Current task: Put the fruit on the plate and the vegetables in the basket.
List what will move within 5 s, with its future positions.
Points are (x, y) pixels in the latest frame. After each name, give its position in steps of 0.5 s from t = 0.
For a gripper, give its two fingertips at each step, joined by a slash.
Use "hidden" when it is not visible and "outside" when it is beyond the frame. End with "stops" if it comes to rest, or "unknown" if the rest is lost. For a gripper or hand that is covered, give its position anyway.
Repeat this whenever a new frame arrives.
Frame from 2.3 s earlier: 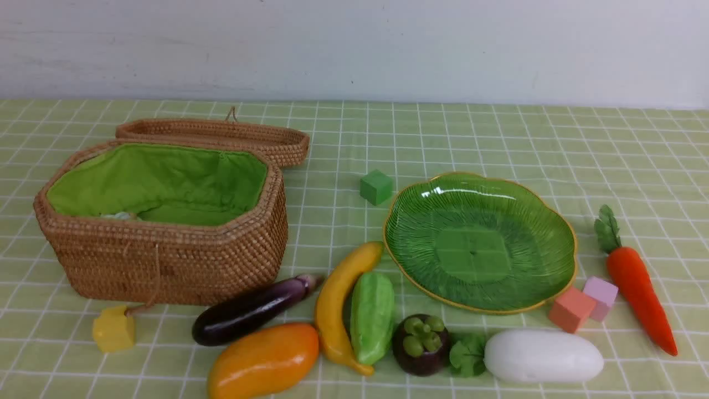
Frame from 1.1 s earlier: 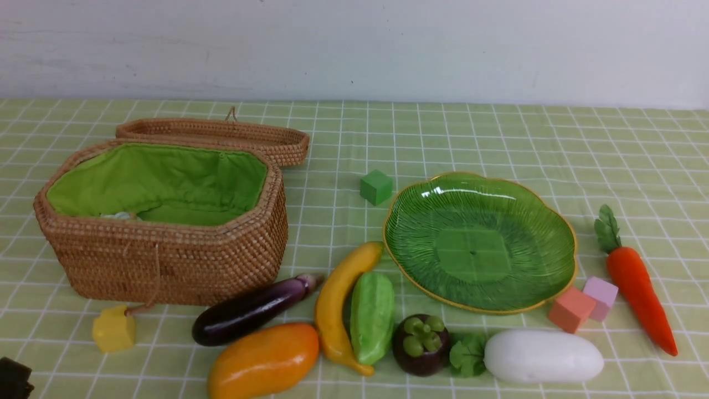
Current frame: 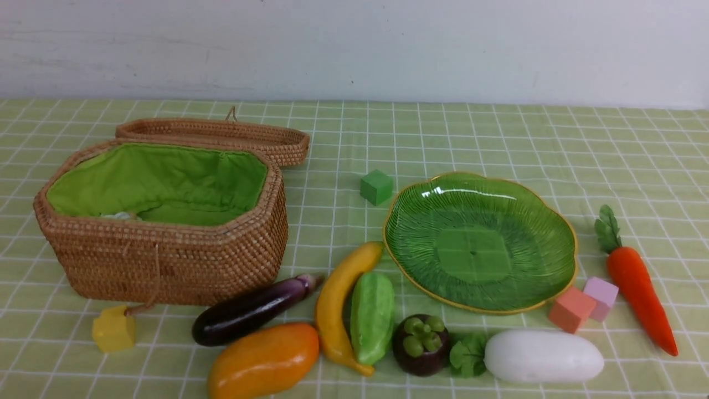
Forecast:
orange mango: (264, 360) (264, 360) (264, 360) (264, 358) (264, 355) (259, 356) (259, 357) (260, 360) (260, 364) (270, 352) (322, 287)
robot's left gripper: outside (183, 343)/(183, 343) (252, 340)/(265, 356) (259, 333)/(282, 379) (260, 329)/(283, 374) (244, 332)/(274, 385) (244, 327)/(275, 378) (246, 328)/(276, 378) (244, 351)/(275, 397) (240, 362)/outside (231, 327)/(274, 365)

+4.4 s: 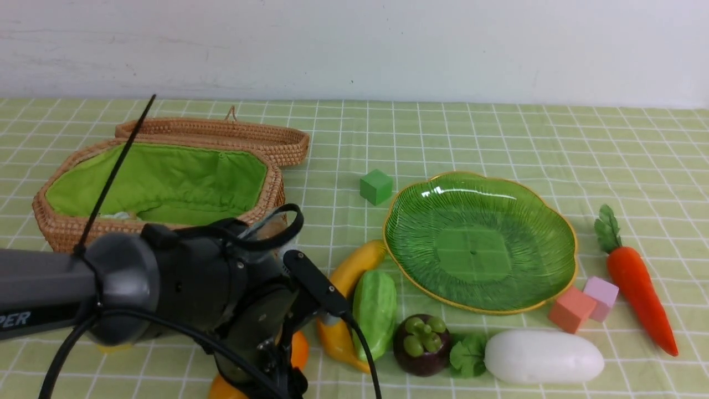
orange mango: (259, 365) (311, 300) (363, 235) (429, 234) (471, 235) (465, 238) (470, 240) stops
robot's left gripper: (244, 361)/outside (226, 340)/(267, 379) (349, 234)/(392, 268) (445, 230)/(481, 264) (444, 221)/(473, 252) (440, 220)/(480, 257) (412, 173)/(412, 173) (217, 351)/(217, 351) (206, 324)/(231, 351) (212, 309)/(240, 350) (211, 322)/(231, 349)

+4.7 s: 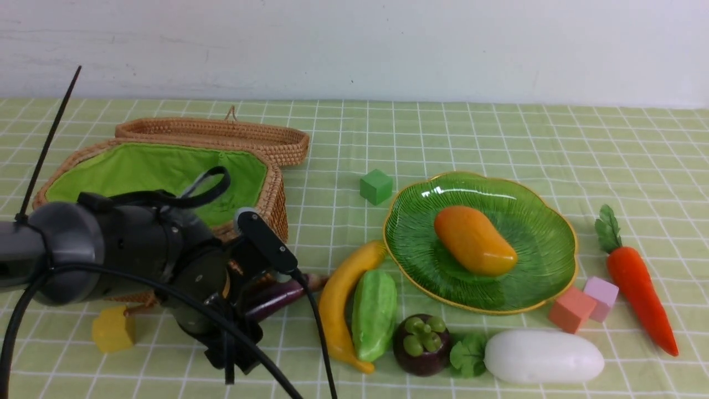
purple eggplant: (258, 309) (261, 307) (264, 306) (267, 304) (234, 219) (172, 160) (163, 191) (166, 221) hidden hidden hidden
robot's left gripper: (212, 312)/(239, 350) (212, 321)/(233, 348) (210, 328)/(233, 353) (208, 325)/(232, 353) (164, 264)/(191, 297) (84, 142)/(107, 177) (89, 146)/(104, 184) (85, 130)/(117, 175) (279, 296)/(279, 296) (339, 285)/(368, 302) (310, 288)/(344, 310)
robot's right gripper: outside outside outside outside outside (677, 192)/(690, 175) (675, 203)/(688, 185) (674, 202)/(689, 183) (687, 279)/(699, 261) outside outside

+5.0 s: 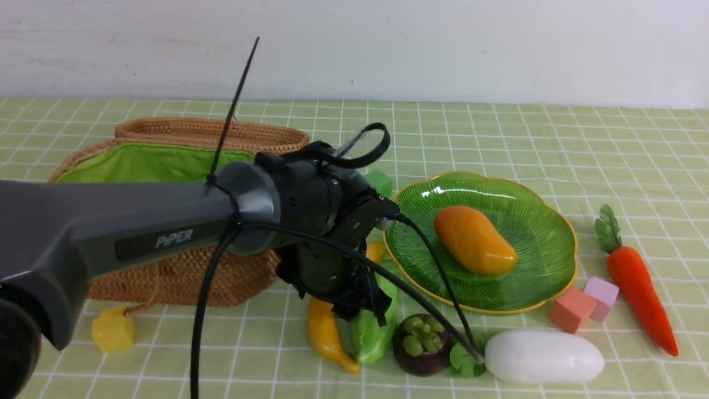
orange mango: (474, 241) (480, 239) (485, 237) (490, 235) (494, 227) (490, 223) (497, 225) stops
yellow banana: (336, 305) (361, 274) (387, 244) (426, 231) (464, 243) (468, 250) (471, 257) stops
robot's left gripper: (310, 288)/(344, 310) (309, 296)/(332, 311) (318, 209)/(345, 223) (399, 194)/(418, 214) (453, 210)/(463, 233) (452, 181)/(474, 222) (384, 110)/(384, 110) (263, 239)/(263, 239) (253, 275)/(253, 275) stops

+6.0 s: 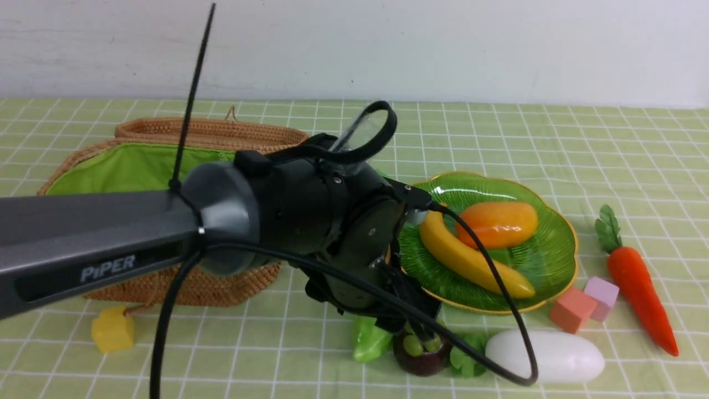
light green cucumber: (379, 315) (374, 314) (370, 316) (356, 270) (321, 207) (214, 125) (139, 80) (156, 144) (186, 188) (211, 224) (211, 224)
robot's left gripper: (351, 302)/(393, 321) (359, 298)/(401, 315) (354, 319)/(389, 334) (350, 306)/(387, 321) (304, 198)/(347, 220) (202, 118)/(247, 155) (130, 81)/(164, 120) (145, 129)/(164, 165) (126, 114)/(163, 161) (268, 191)/(268, 191) (334, 272)/(334, 272)
robot's right gripper: outside outside outside outside outside outside outside outside outside (707, 172)/outside outside

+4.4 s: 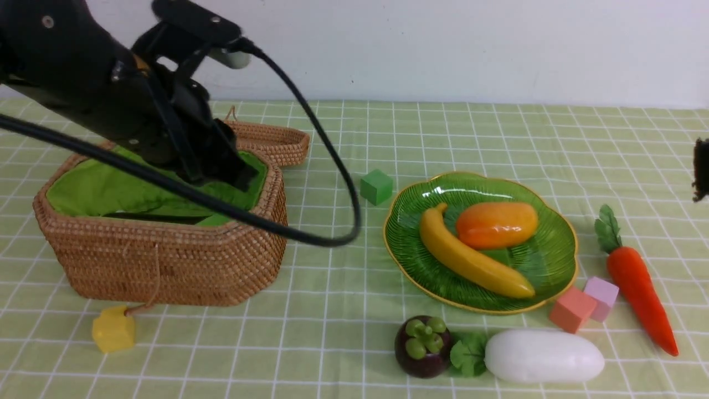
dark purple mangosteen: (424, 347) (424, 347) (424, 347) (424, 347) (424, 347) (421, 349) (405, 352) (394, 349) (388, 346) stops
robot's left gripper: (217, 162)/(233, 173) (332, 272)/(332, 272) (334, 271)/(334, 271) (262, 285)/(262, 285) (135, 341)/(135, 341) (121, 334)/(121, 334) (121, 335)/(121, 335) (120, 348)/(120, 348) (118, 357)/(118, 357) (117, 365)/(117, 365) (111, 382)/(111, 382)
robot's right gripper: (708, 153)/outside outside outside (634, 292)/(643, 284) (423, 357)/(440, 344) (391, 362)/(448, 333) (382, 368)/(433, 344) (363, 370)/(413, 350) stops

